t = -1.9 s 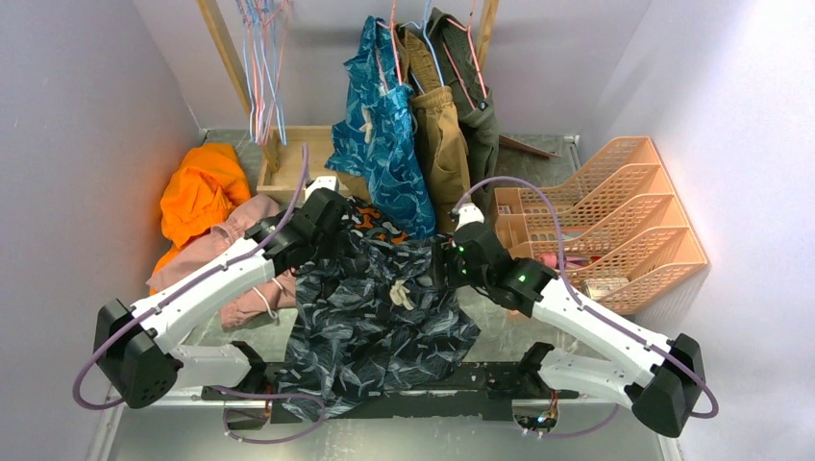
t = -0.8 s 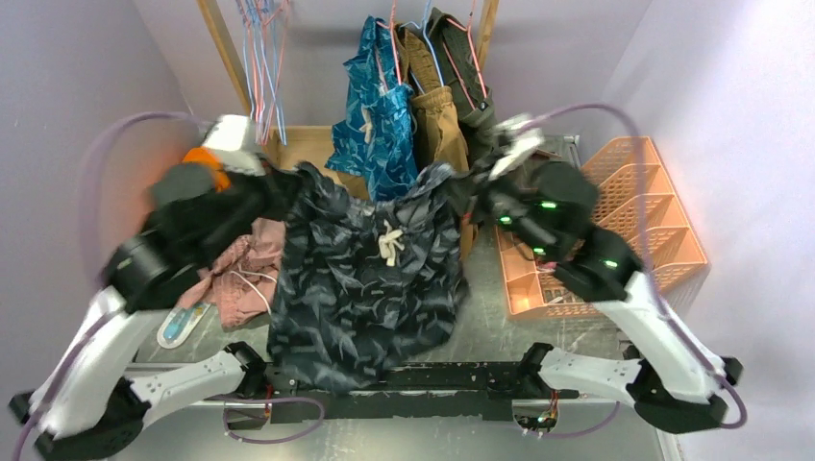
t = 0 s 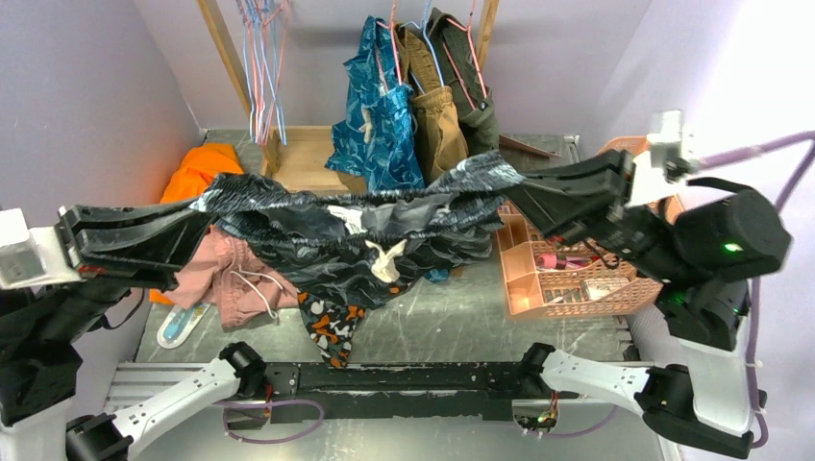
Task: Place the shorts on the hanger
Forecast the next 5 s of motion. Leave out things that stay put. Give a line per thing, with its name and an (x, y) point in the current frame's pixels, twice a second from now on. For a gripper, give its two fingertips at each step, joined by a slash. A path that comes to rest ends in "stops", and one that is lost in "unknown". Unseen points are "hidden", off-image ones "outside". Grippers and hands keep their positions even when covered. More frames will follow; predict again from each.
dark shark-print shorts: (364, 229) (382, 299) (378, 302) (374, 314) (375, 292) (376, 286) (376, 302) stops
robot's left gripper: (220, 194)/(220, 194) (243, 208)/(243, 209) (321, 212)/(321, 212) (313, 211)/(313, 211) (321, 197)/(321, 197) (313, 169)/(313, 169) (318, 250)/(318, 250) (318, 282)/(326, 281) (304, 276)/(338, 270) (267, 250)/(306, 248) (266, 198)/(308, 198)
robot's right gripper: (496, 173)/(497, 173) (485, 188)/(485, 188) (441, 219)/(441, 219) (445, 231)/(445, 231) (443, 224)/(443, 224) (448, 199)/(449, 198) (448, 256)/(448, 256) (443, 281)/(448, 281) (430, 273)/(456, 270) (403, 211)/(427, 198) (360, 206)/(380, 193)

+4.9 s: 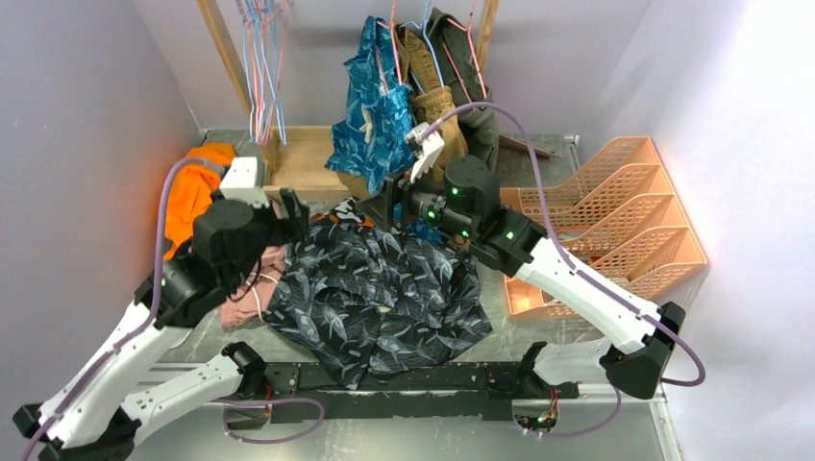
robot's left gripper: (264, 207)/(306, 207) (288, 142)/(324, 138) (281, 137)/(316, 130) (264, 133)/(292, 126) (281, 131)/(294, 129) (281, 125)/(281, 125) (267, 114)/(267, 114) (262, 117)/(262, 117) (249, 111)/(250, 111) (247, 115)/(247, 115) (240, 113)/(240, 113)
robot's right gripper: (357, 203)/(377, 189) (389, 233)/(408, 219) (397, 250)/(416, 238) (407, 245)/(426, 232) (417, 242)/(438, 229) (426, 242)/(447, 231) (431, 247)/(452, 236) stops

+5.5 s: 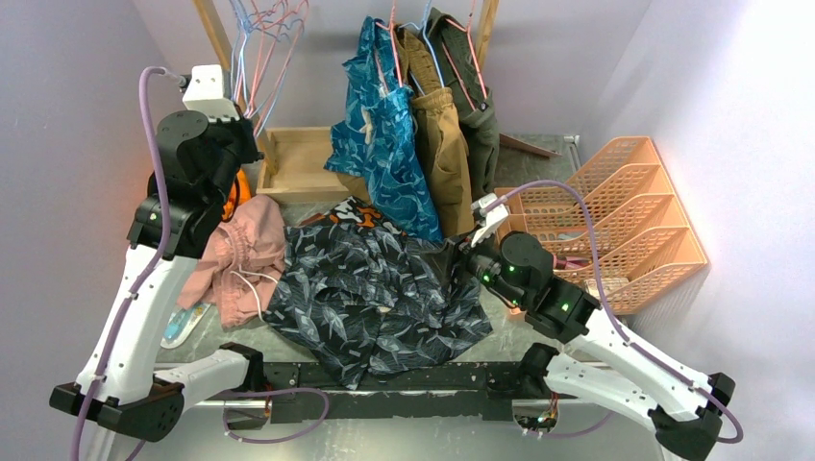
robot's left gripper: (250, 122)/(250, 122) (235, 137)/(250, 136) (217, 125)/(242, 122) (215, 128)/(231, 124) (221, 135)/(233, 131) (224, 131)/(241, 126) (239, 133)/(248, 131) (250, 128)/(250, 128) (246, 122)/(246, 122) (231, 117)/(231, 117) (235, 116)/(236, 116)

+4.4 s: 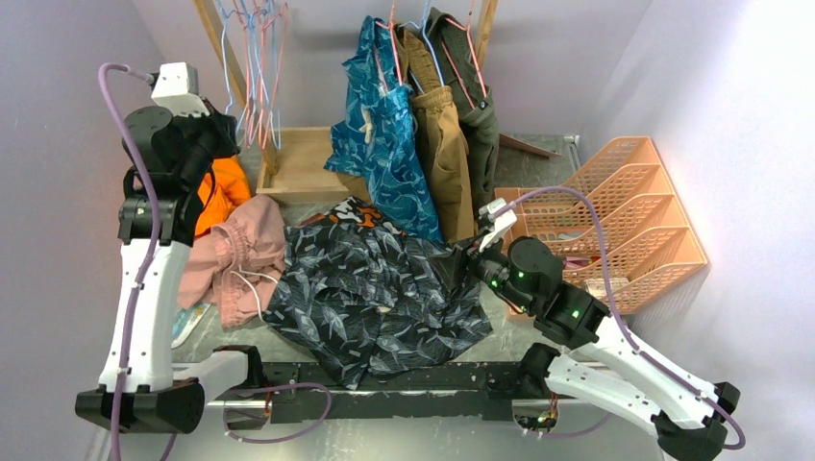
robot's left gripper: (232, 119)/(233, 119) (236, 117)/(236, 117) (227, 99)/(227, 99) (225, 110)/(230, 109) (202, 96)/(235, 92) (211, 73)/(240, 69) (209, 73)/(237, 69) (225, 78)/(246, 76) (237, 74)/(241, 73) (238, 70)/(239, 70) (235, 64)/(235, 64)

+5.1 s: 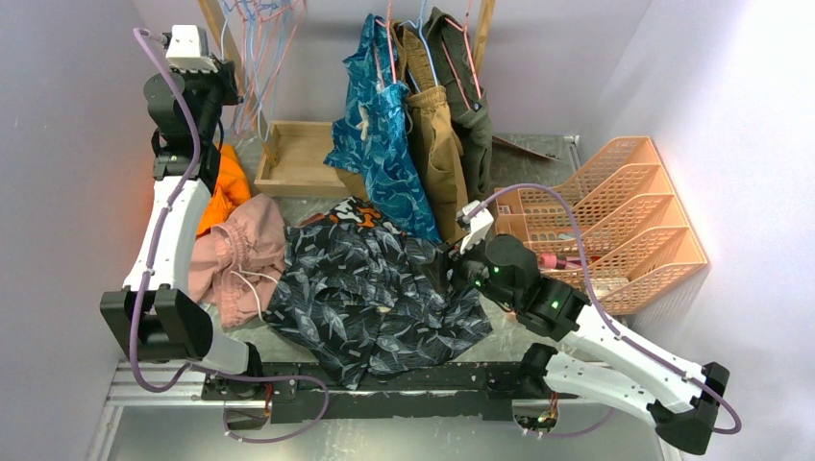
light blue wire hanger: (234, 53) (224, 51) (204, 62) (179, 96) (173, 102) (281, 143) (309, 165) (337, 188) (330, 183) (311, 169) (278, 175)
robot's left gripper: (231, 62)/(231, 63) (219, 50)/(219, 50) (199, 76)/(199, 76) (177, 129)/(177, 129) (174, 155)/(175, 155) (290, 201)/(291, 202) (324, 246)/(324, 246) (322, 226)/(322, 227) (277, 197)/(277, 197) (275, 198)/(275, 199) (239, 208)/(240, 208)
robot's right gripper: (419, 264)/(440, 251) (418, 265)/(440, 251) (418, 265)/(440, 251) (418, 264)/(440, 251) (418, 267)/(439, 253) (432, 262)/(448, 238) (418, 248)/(432, 223) (352, 257)/(372, 241) (312, 211)/(344, 202) (269, 190)/(313, 186) (304, 194)/(343, 187)

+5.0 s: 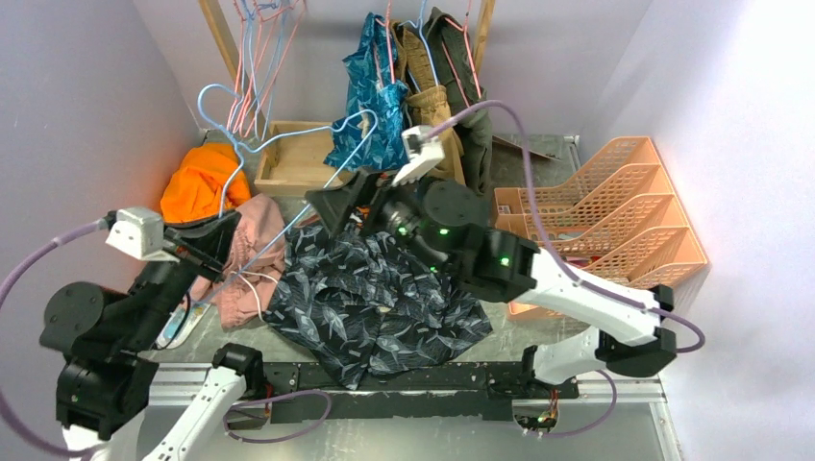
light blue wire hanger: (275, 176) (261, 185) (269, 190) (288, 184) (300, 176) (357, 180) (377, 272) (374, 306) (361, 310) (361, 298) (367, 285)
robot's left gripper: (237, 209)/(238, 209) (233, 211)/(233, 211) (252, 207)/(253, 207) (256, 211)/(256, 211) (254, 214)/(274, 222) (241, 224)/(280, 254) (282, 190)/(307, 248) (316, 240)/(319, 301) (327, 249)/(325, 305) (332, 268)/(329, 299) (332, 289)/(332, 290)
robot's right gripper: (308, 192)/(346, 185) (277, 186)/(319, 182) (238, 183)/(283, 180) (232, 182)/(261, 182) (264, 188)/(264, 188) (347, 216)/(348, 216) (399, 321)/(399, 321) (411, 352)/(411, 352) (391, 348)/(391, 347) (376, 337)/(376, 337) (380, 331)/(378, 326)

